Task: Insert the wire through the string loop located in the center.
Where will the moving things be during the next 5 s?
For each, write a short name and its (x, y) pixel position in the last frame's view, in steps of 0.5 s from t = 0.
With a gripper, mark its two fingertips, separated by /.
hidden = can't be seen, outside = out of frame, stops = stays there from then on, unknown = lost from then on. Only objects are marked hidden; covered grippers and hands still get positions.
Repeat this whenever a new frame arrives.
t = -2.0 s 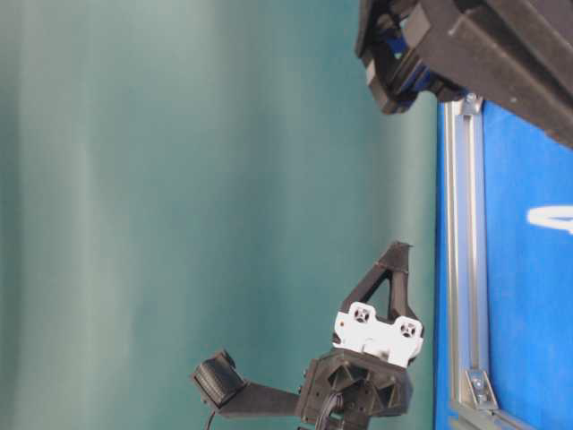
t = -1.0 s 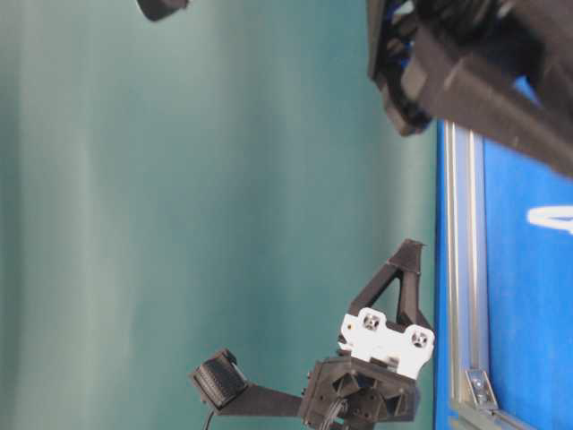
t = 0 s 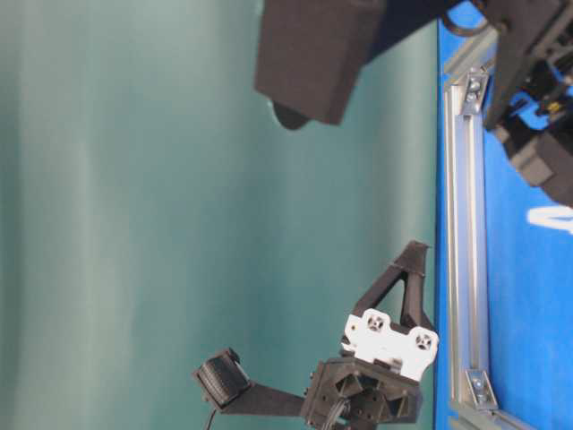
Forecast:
left gripper: (421, 244)/(419, 245) (423, 244)/(422, 245) (426, 244)/(424, 245) (427, 244)/(425, 245) (427, 245)/(425, 245) (427, 244)/(425, 245) (430, 243)/(428, 244) stops

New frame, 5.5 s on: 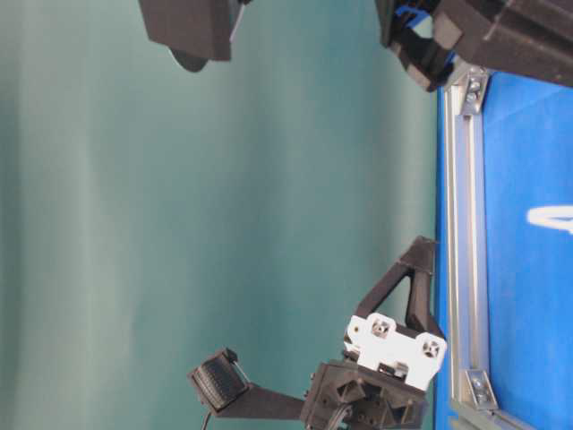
left gripper: (429, 239)/(427, 240) (414, 241)/(413, 242) (357, 273)/(355, 274) (304, 347)/(302, 348) (293, 397)/(290, 398) (281, 411)/(278, 412) (239, 428)/(236, 428) (252, 418)/(249, 418) (274, 390)/(271, 390) (272, 380)/(268, 380) (282, 373)/(279, 373)
right gripper: outside outside (364, 71)/(404, 4) (248, 12)/(255, 4) (247, 17)/(253, 12) (249, 24)/(255, 20) (233, 21)/(238, 17) (244, 38)/(253, 24) (231, 72)/(254, 34) (207, 93)/(225, 78) (192, 99)/(210, 70)

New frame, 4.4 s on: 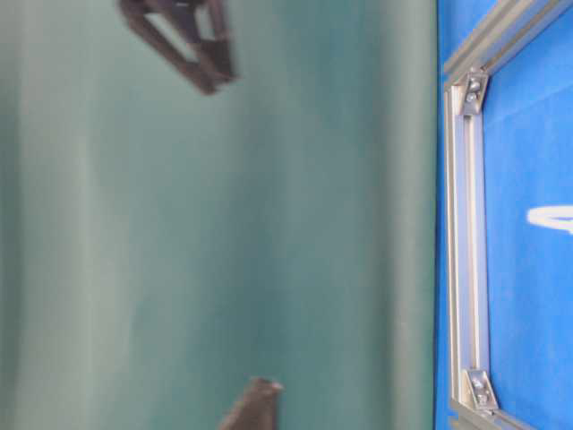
left gripper: (269, 382)/(266, 382) (279, 374)/(276, 374) (289, 367)/(286, 367) (215, 352)/(212, 353) (165, 328)/(161, 329) (266, 338)/(263, 339) (302, 326)/(299, 327) (239, 282)/(237, 283) (280, 306)/(277, 307) (322, 328)/(318, 328) (272, 269)/(269, 270)
right gripper: (210, 91)/(228, 80) (196, 98)/(214, 72) (181, 104)/(199, 63) (237, 113)/(258, 88) (315, 115)/(342, 89) (261, 131)/(278, 118) (229, 130)/(244, 109) (230, 103)/(255, 43) (221, 133)/(242, 101) (208, 161)/(225, 156) (242, 126)/(270, 82)

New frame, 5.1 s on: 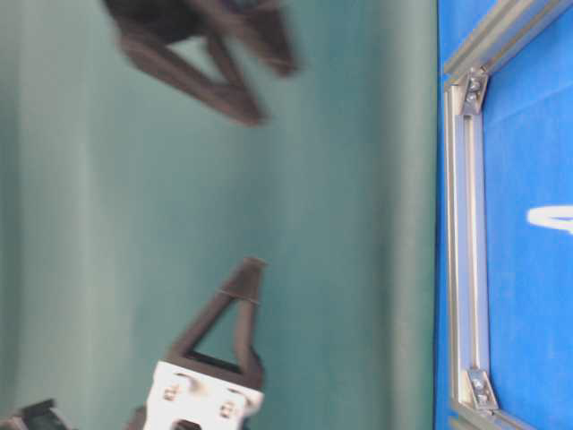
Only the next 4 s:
left gripper: (257, 261)/(254, 262) (216, 279)/(213, 281) (276, 305)/(273, 306) (284, 267)/(282, 268) (227, 273)/(224, 274) (315, 307)/(311, 308) (276, 274)/(272, 275) (221, 261)/(217, 262) (325, 312)/(321, 313)
right gripper: (259, 121)/(290, 71) (339, 146)/(373, 131) (275, 148)/(303, 130) (231, 128)/(257, 86) (316, 132)/(347, 114) (224, 149)/(246, 142) (203, 107)/(226, 65) (328, 113)/(367, 82) (257, 150)/(283, 142)

